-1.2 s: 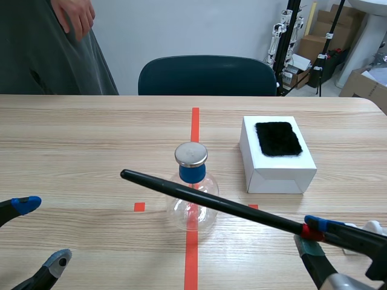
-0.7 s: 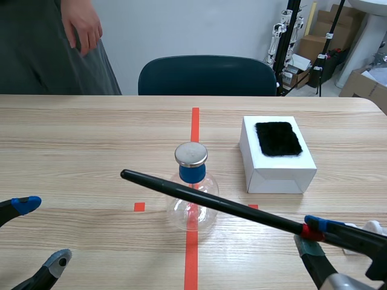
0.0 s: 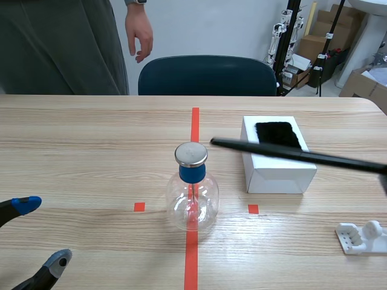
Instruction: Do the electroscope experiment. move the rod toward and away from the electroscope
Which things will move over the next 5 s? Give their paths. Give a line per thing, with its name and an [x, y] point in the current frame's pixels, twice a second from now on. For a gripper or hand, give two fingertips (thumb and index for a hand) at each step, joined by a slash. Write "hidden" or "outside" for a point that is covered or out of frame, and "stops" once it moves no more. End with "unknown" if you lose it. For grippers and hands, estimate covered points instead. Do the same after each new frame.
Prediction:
black rod with red tape: [313, 158] [330, 96] [302, 78] [278, 110] [273, 123] [281, 109] [308, 77] [275, 85] [225, 105] [195, 125] [197, 124]
hand on the right: [132, 54]/[137, 59] [113, 56]/[117, 63] [125, 51]/[129, 58] [151, 46]/[152, 51] [151, 50]/[151, 55] [153, 51]/[153, 56] [151, 51]/[151, 57] [149, 51]/[149, 57] [148, 51]/[148, 57] [133, 59]/[135, 65] [102, 45]/[107, 51]
robot's right gripper: outside outside [371, 64]/[375, 52] [343, 96]/[345, 87] [334, 109]/[335, 100] [337, 107]/[339, 98] outside [366, 102]/[375, 85] [347, 98]/[356, 81] [320, 114]/[327, 97] [321, 114]/[328, 97]

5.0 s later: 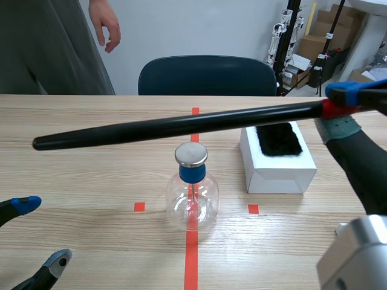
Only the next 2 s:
hand on the right: [102, 45]/[107, 51] [208, 18]/[211, 26] [260, 14]/[260, 23] [192, 24]/[194, 33] [108, 28]/[114, 37]

